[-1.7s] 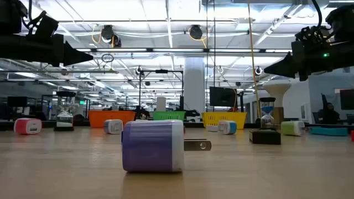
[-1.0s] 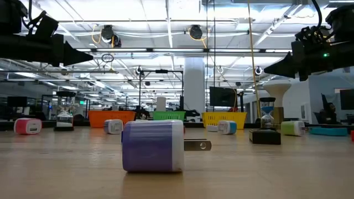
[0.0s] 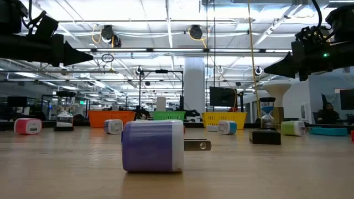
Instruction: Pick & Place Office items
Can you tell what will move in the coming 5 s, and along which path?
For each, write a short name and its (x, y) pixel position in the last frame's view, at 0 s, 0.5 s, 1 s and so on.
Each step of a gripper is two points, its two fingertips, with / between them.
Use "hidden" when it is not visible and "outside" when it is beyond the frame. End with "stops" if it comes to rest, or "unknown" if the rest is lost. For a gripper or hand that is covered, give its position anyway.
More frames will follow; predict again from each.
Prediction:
robot's left gripper: (95, 58)/(95, 58) (95, 58)/(95, 58) (95, 50)/(95, 50) (95, 45)/(95, 45) (99, 52)/(99, 52) (105, 56)/(105, 56) (109, 58)/(109, 58) (93, 54)/(93, 53) (66, 78)/(75, 75) (67, 81)/(80, 77) (56, 100)/(69, 99)

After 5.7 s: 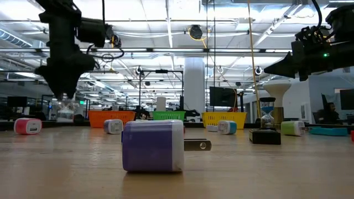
black hourglass with white sand: (66, 107) (94, 87) (134, 93) (158, 103) (162, 109) (164, 112) (164, 112) (163, 112) (162, 109) (164, 95) (166, 100)
robot's left gripper: (61, 99)/(70, 97) (91, 82)/(100, 79) (129, 86)/(135, 82) (154, 99)/(159, 96) (159, 103)/(164, 100) (161, 100)/(168, 97) (163, 99)/(168, 98) (162, 100)/(168, 98) (161, 104)/(166, 103) (167, 73)/(173, 70) (163, 96)/(170, 94)

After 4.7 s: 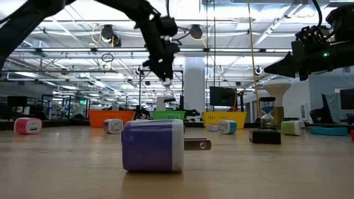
black hourglass with white sand: (168, 90) (166, 104) (166, 111) stops
robot's left gripper: (166, 83)/(172, 81) (164, 100)/(171, 99) (164, 104)/(171, 103) (163, 104)/(172, 103) (159, 81)/(165, 80) (163, 60)/(165, 59) (155, 62)/(155, 61) (155, 61)/(156, 59) stops
robot's right gripper: (265, 78)/(265, 78) (265, 78)/(265, 78) (265, 78)/(265, 78) (265, 78)/(265, 78) (265, 78)/(265, 78) (265, 78)/(265, 78) (265, 78)/(265, 78) (265, 78)/(265, 78) (265, 78)/(265, 78) (264, 75)/(264, 75) (262, 59)/(262, 59)

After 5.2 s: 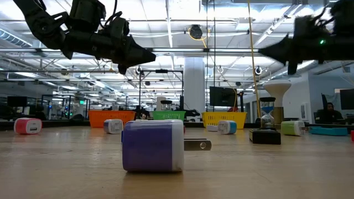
small flat red item: (172, 129) (172, 129) (172, 129) (172, 129) (172, 129) (172, 129) (159, 113) (143, 94) (127, 75) (110, 97) hidden
robot's left gripper: (156, 58)/(157, 56) (157, 65)/(158, 64) (175, 95)/(179, 92) (176, 117)/(195, 114) (173, 123)/(191, 121) (162, 130)/(173, 132) (160, 130)/(175, 133) (161, 126)/(168, 128) (120, 76)/(126, 77) (106, 107)/(114, 107) (103, 114)/(111, 114)
robot's right gripper: (257, 52)/(257, 52) (234, 60)/(234, 60) (233, 60)/(233, 60) (233, 59)/(233, 59) (233, 56)/(233, 56) (232, 53)/(232, 53) (232, 53)/(232, 53) (232, 52)/(232, 52) (232, 52)/(232, 52) (232, 50)/(232, 50) (232, 48)/(232, 48)

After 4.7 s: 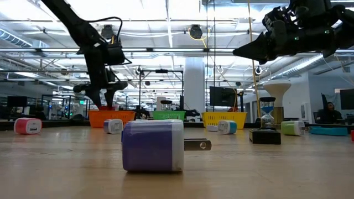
blue and white USB charger: (227, 127) (227, 127) (227, 127) (227, 127) (227, 127) (227, 127) (229, 127) (231, 127) (232, 127) (234, 127) (237, 127)
robot's left gripper: (103, 110)/(111, 110) (103, 119)/(111, 119) (103, 115)/(114, 115) (135, 87)/(136, 86) (139, 74)/(139, 73) (139, 72)/(139, 71) (138, 76)/(138, 75) stops
robot's right gripper: (232, 49)/(232, 49) (232, 47)/(232, 47) (232, 47)/(232, 47) (232, 45)/(232, 45) (232, 66)/(232, 66) (226, 95)/(224, 95) (235, 120)/(221, 116) (237, 130)/(225, 125) (236, 128)/(226, 124) (237, 129)/(228, 125) (239, 131)/(231, 128)

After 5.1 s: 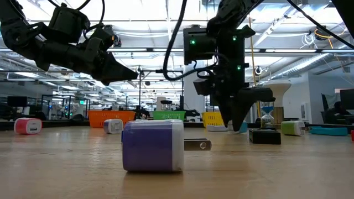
blue and white USB charger: (237, 127) (203, 112) (174, 109) hidden hidden hidden hidden hidden hidden hidden hidden
robot's left gripper: (138, 76)/(138, 75) (138, 77)/(138, 76) (138, 77)/(138, 76) (138, 76)/(138, 75) (138, 76)/(138, 75) (136, 75)/(136, 75) (130, 76)/(130, 75) stops
robot's right gripper: (236, 130)/(229, 127) (193, 106)/(191, 105) (167, 100)/(169, 101) (166, 114)/(168, 115) (171, 122)/(174, 121) (185, 106)/(190, 106) (186, 90)/(187, 90) (189, 105)/(189, 105) (185, 108)/(185, 108) (183, 108)/(178, 106) (181, 123)/(177, 120)

